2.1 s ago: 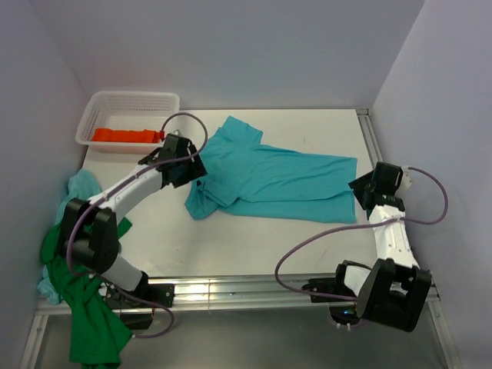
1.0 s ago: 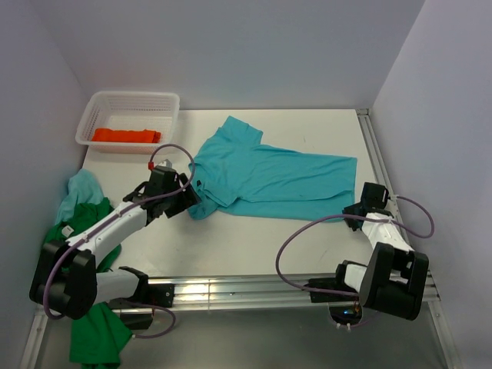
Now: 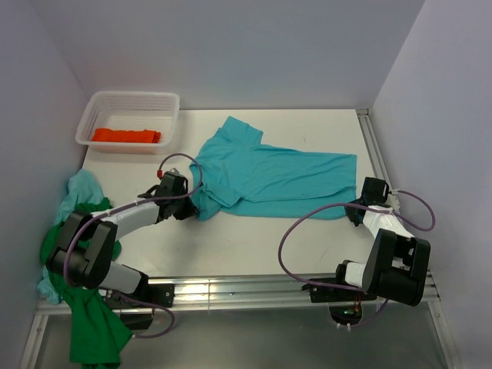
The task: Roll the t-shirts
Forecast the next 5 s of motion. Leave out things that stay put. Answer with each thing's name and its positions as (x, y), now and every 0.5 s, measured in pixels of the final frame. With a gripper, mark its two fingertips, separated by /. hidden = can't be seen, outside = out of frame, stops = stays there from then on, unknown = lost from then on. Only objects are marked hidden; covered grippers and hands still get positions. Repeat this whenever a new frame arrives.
robot's left gripper: (196, 212)/(197, 211) (177, 206)/(177, 206) (164, 208)/(172, 202) (183, 189)/(191, 185) (182, 208)/(191, 202) (182, 220)/(190, 215) (179, 214)/(188, 209) (185, 210)/(192, 207) (187, 206)/(187, 206) (183, 193)/(183, 193) (179, 200)/(179, 200)

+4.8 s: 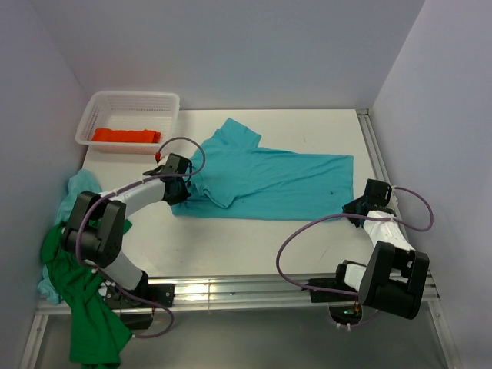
teal t-shirt: (258, 178) (258, 178) (258, 178) (258, 178) (258, 177) (258, 171) (263, 168) (258, 167) (240, 167) (242, 156) (256, 120)
robot's left gripper: (181, 200)/(181, 200) (172, 192)/(184, 186) (176, 214)/(187, 207) (182, 216)/(191, 209) (183, 210)/(183, 210) (184, 185)/(184, 185) (172, 147)/(172, 147) (156, 131)/(156, 131) (120, 101)/(120, 101) (156, 93)/(156, 93) (161, 86)/(161, 86)
robot's right gripper: (345, 213)/(345, 213) (345, 212)/(345, 212) (345, 212)/(345, 212) (345, 212)/(345, 212) (344, 212)/(344, 212) (348, 196)/(348, 196) (355, 166)/(355, 166) (372, 144)/(372, 144) (381, 142)/(381, 142) (364, 135)/(364, 135) (359, 109)/(359, 109)

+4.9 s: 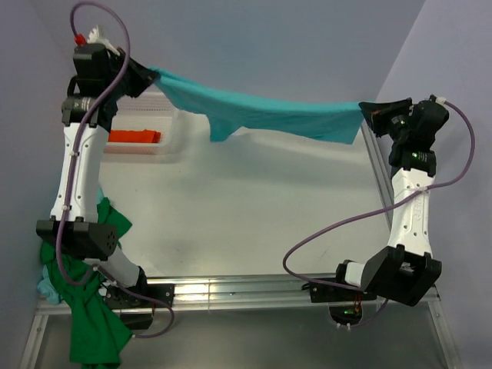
teal t-shirt: (257, 113) (254, 170) (255, 183) (256, 190) stops
robot's left gripper: (157, 73)/(157, 73) (189, 188)/(189, 188) (182, 211)/(182, 211) (173, 224)/(188, 212) (160, 182)/(182, 167) (184, 135)/(203, 124) (204, 125)/(221, 120) (213, 122)/(224, 119) (220, 129)/(225, 127) (227, 127)/(227, 127) (225, 114)/(225, 114)
robot's right gripper: (361, 104)/(361, 104) (340, 181)/(340, 181) (342, 212)/(342, 212) (345, 218)/(352, 234) (359, 192)/(366, 206) (335, 167)/(345, 181) (336, 154)/(348, 166) (335, 152)/(346, 164) (335, 153)/(345, 164) (336, 160)/(345, 170) (339, 153)/(347, 162)

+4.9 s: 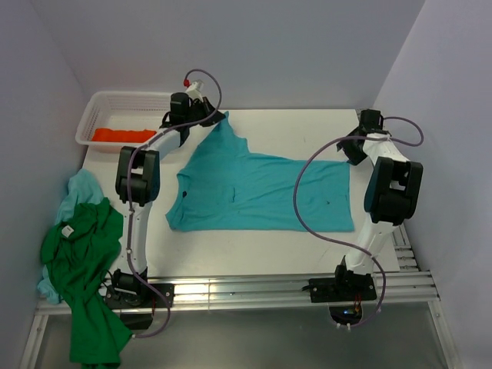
teal t-shirt: (256, 188) (256, 188) (256, 188) (256, 188) (256, 188) (256, 189) (256, 191) (257, 193) (258, 198) (258, 201) (258, 202)
robot's left gripper: (225, 117)/(225, 117) (224, 120)/(224, 120) (223, 115)/(223, 115) (221, 116)/(221, 116) (218, 121)/(218, 121) (215, 133)/(215, 133) (211, 138)/(211, 138) (204, 143)/(204, 143) (207, 153)/(207, 153) (201, 163)/(201, 163) (207, 175)/(207, 175)
robot's right gripper: (340, 151)/(348, 161) (341, 157)/(347, 167) (343, 156)/(348, 163) (347, 163)/(347, 163) (345, 163)/(345, 163) (344, 160)/(344, 160) (342, 169)/(342, 169) (345, 176)/(345, 176) (352, 183)/(352, 183) stops

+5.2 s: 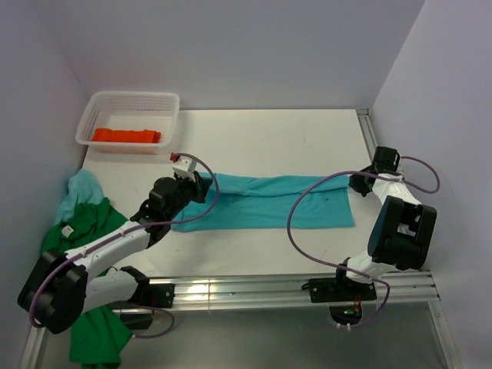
robot's left gripper: (211, 179)/(211, 179) (205, 192)/(205, 192) (197, 194)/(204, 195) (188, 184)/(203, 183) (179, 172)/(194, 167) (182, 176)/(195, 169) (188, 170)/(193, 168) (187, 171)/(187, 171) stops
robot's right gripper: (351, 184)/(351, 184) (350, 188)/(350, 188) (347, 190)/(351, 197) (313, 174)/(320, 179) (248, 164)/(259, 165) (228, 176)/(236, 175) (216, 188)/(223, 186) (223, 188)/(223, 188) (227, 200)/(227, 200) (234, 213)/(239, 211) (226, 197)/(228, 196)

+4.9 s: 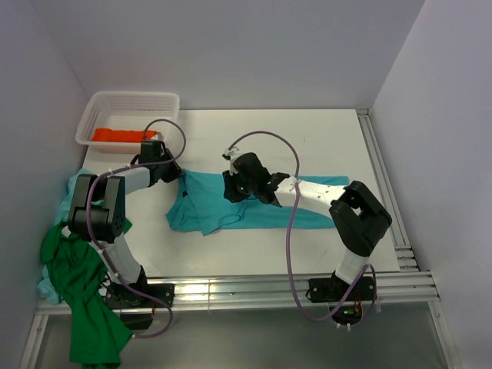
teal t-shirt: (258, 201) (258, 201) (256, 200) (253, 196) (244, 202) (247, 198) (253, 195) (247, 183) (247, 182) (245, 187) (247, 190)
robot's left gripper: (184, 173)/(184, 173) (184, 167)/(184, 167) (185, 168)/(185, 168) (190, 159)/(190, 159) (198, 151)/(198, 151) (222, 137)/(222, 137) (226, 128)/(226, 128) (215, 116)/(215, 116) (218, 113)/(218, 113) (220, 114)/(220, 114) (224, 120)/(230, 116)
robot's right gripper: (225, 196)/(228, 195) (249, 212)/(250, 212) (293, 199)/(294, 199) (304, 219)/(304, 219) (284, 231)/(284, 231) (249, 244)/(249, 244) (252, 217)/(252, 217) (279, 219)/(279, 219) (285, 224)/(285, 224) (264, 242)/(264, 242) (231, 239)/(231, 239)

